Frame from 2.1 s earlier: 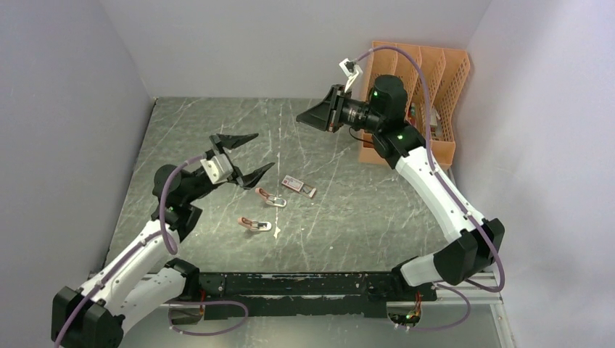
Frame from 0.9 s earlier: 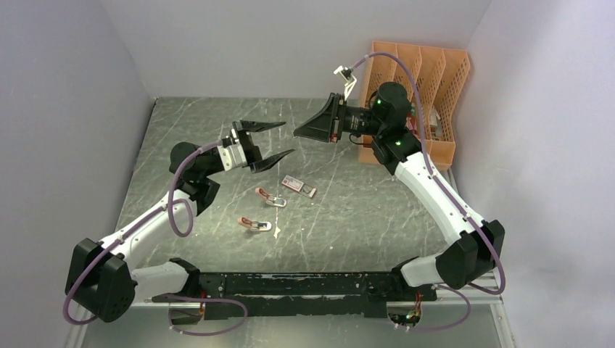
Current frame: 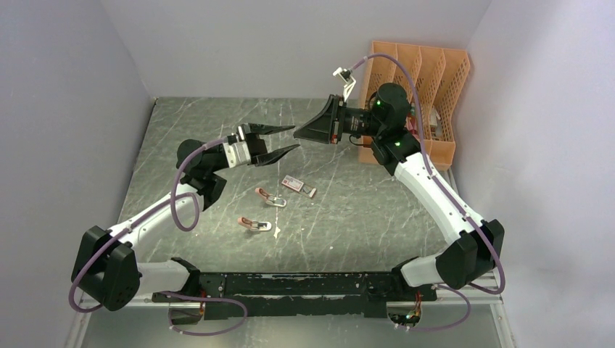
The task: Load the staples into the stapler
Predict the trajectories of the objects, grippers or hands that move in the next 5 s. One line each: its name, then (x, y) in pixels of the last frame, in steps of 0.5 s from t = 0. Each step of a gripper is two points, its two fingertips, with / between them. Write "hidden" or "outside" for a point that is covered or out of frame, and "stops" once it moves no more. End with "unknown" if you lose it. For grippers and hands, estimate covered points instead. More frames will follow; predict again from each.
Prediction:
small silver staple strip: (293, 135) (293, 136) (293, 137) (294, 137) (297, 138) (308, 164) hidden hidden hidden hidden hidden
robot's left gripper: (296, 128)/(300, 145) (298, 133)/(300, 142) (298, 135)/(299, 141) (298, 136)/(299, 141) (298, 137)/(299, 142) (307, 162)/(308, 166) (315, 198)/(315, 202) (311, 227)/(310, 230) (301, 236)/(300, 239) stops
robot's right gripper: (295, 133)/(295, 132) (295, 135)/(295, 134) (295, 134)/(296, 133) (295, 135)/(296, 133) (297, 130)/(303, 121) (308, 119)/(326, 113) (332, 115)/(358, 115) (344, 124)/(372, 127) stops

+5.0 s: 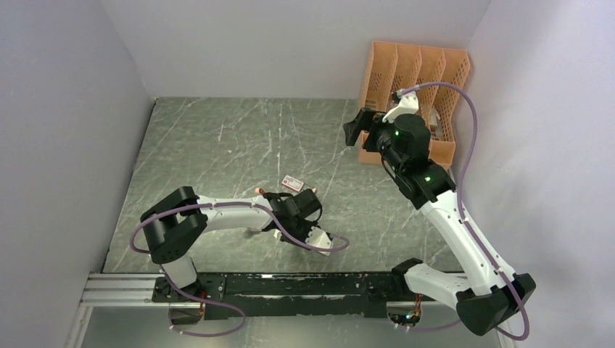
robot's left gripper: (302, 236)/(299, 242) (307, 234)/(302, 244) (313, 209)/(311, 222) (257, 151)/(274, 165) (215, 162)/(236, 160) (211, 164)/(232, 162) stops
robot's right gripper: (346, 124)/(375, 127) (345, 125)/(374, 127) (367, 122)/(396, 131) (339, 153)/(366, 152) (295, 227)/(314, 208) (295, 244)/(304, 230) (296, 242)/(301, 233) (296, 240)/(298, 236) (289, 239)/(291, 235) (276, 233)/(279, 229) (279, 236)/(284, 229)

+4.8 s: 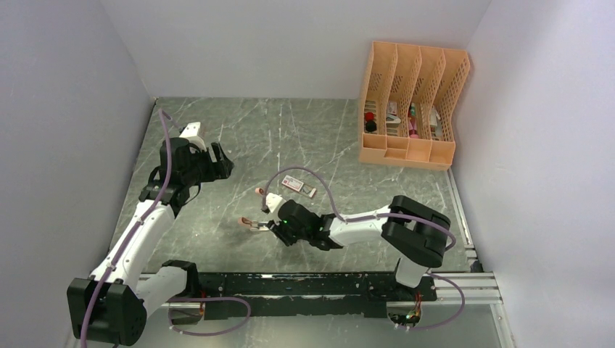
small silver staple strip: hidden hidden hidden hidden hidden (279, 225) (277, 224) (270, 223) (263, 223) (261, 224) hidden
robot's right gripper: (277, 235)/(282, 228) (279, 235)/(283, 229) (278, 234)/(281, 229) (279, 233)/(281, 230) (279, 233)/(281, 230) (277, 223)/(279, 220) (279, 220)/(281, 217) (271, 213)/(271, 210) (265, 219)/(265, 216) stops

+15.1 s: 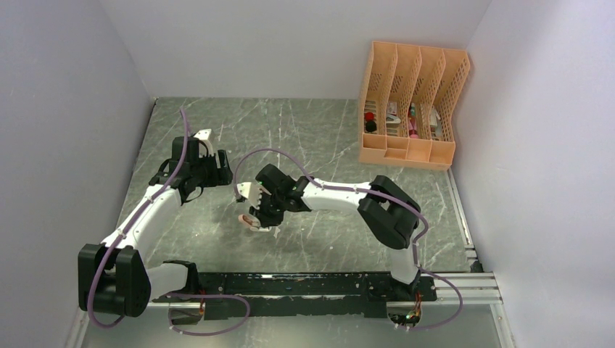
robot's right gripper: (263, 225)/(263, 222) (263, 225)/(263, 222) (263, 225)/(263, 222) (263, 225)/(263, 222) (263, 225)/(263, 222) (263, 225)/(263, 223) (262, 226)/(264, 218) (262, 227)/(264, 216) (264, 231)/(267, 217) (271, 201)/(278, 190) (277, 215)/(284, 206)

